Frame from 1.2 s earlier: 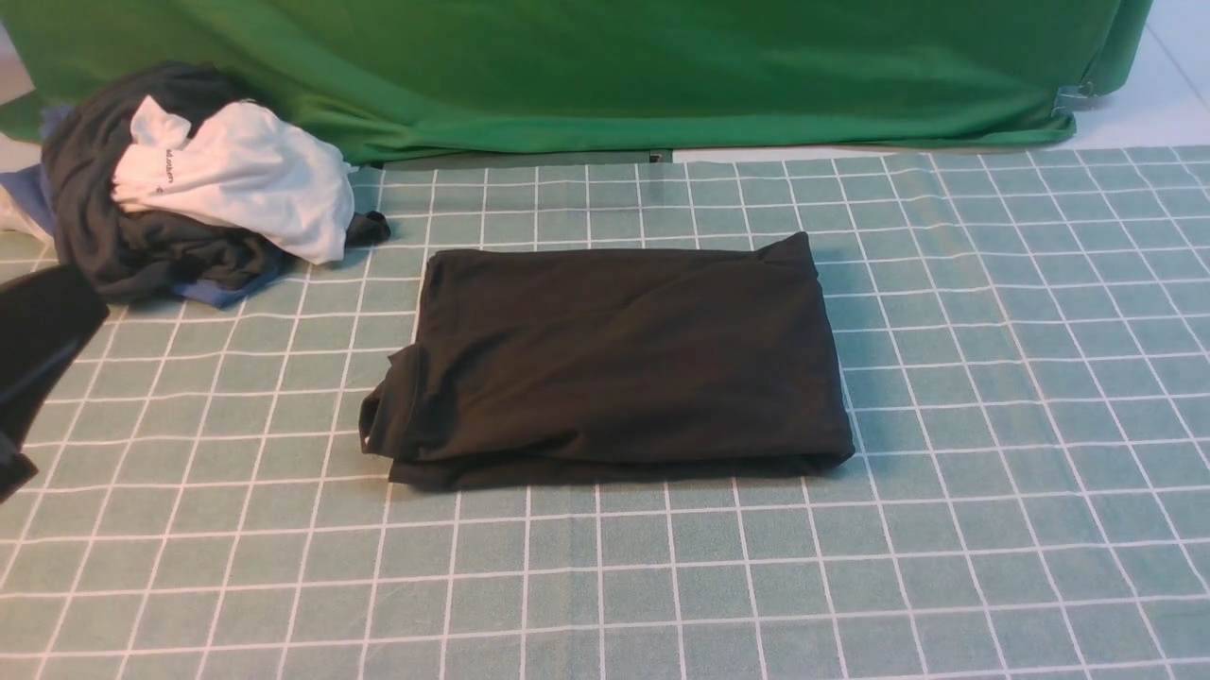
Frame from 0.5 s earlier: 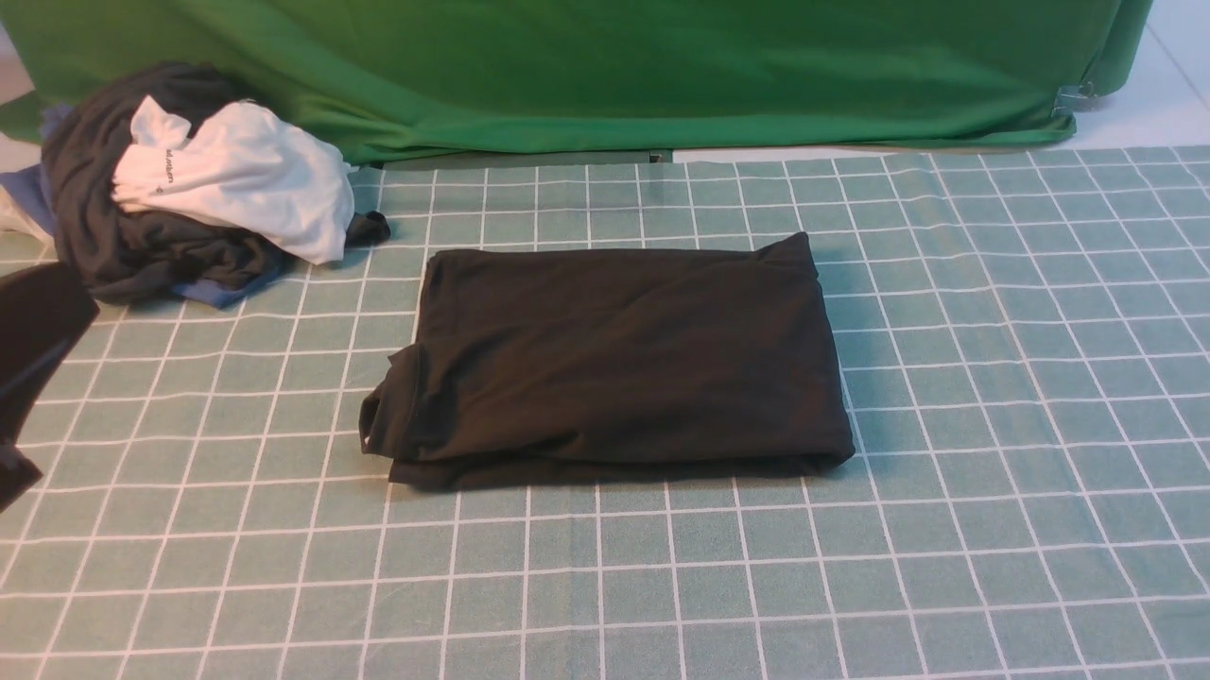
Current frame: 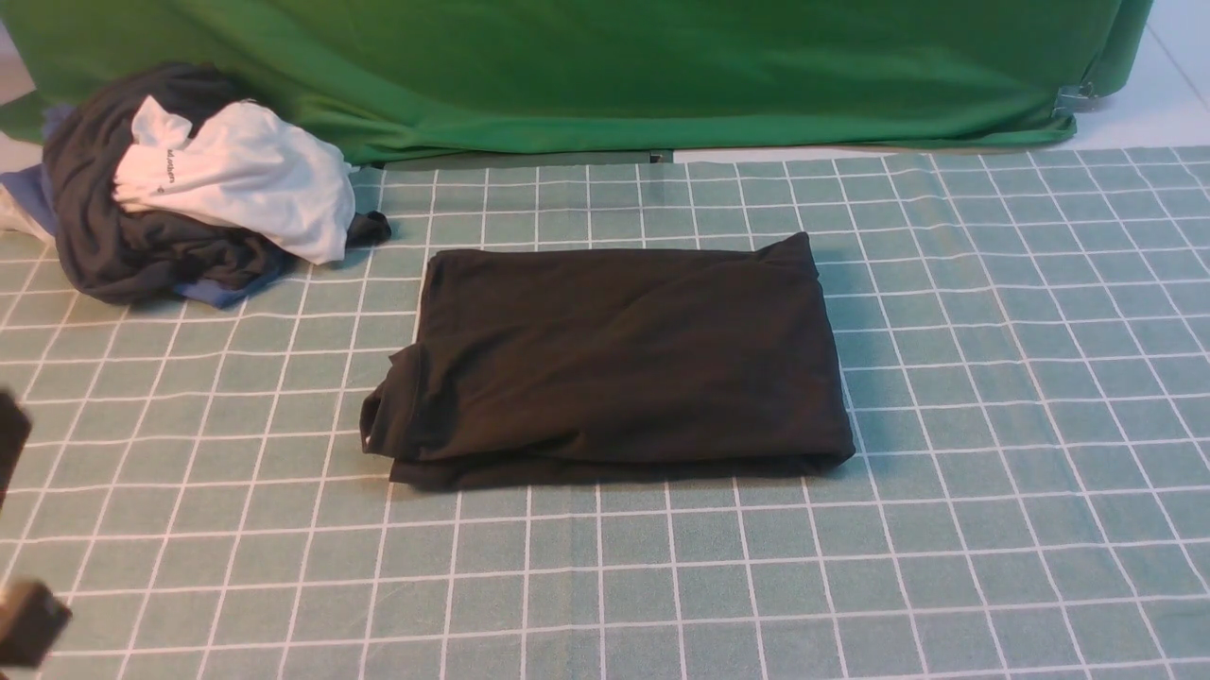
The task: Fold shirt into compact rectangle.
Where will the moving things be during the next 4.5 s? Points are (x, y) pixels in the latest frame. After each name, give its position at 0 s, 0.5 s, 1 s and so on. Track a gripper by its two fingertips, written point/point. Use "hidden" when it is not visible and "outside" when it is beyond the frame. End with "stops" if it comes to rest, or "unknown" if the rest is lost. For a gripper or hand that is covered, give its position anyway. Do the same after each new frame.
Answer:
robot's left gripper: outside/(2, 410) (55, 574)/(58, 575) stops

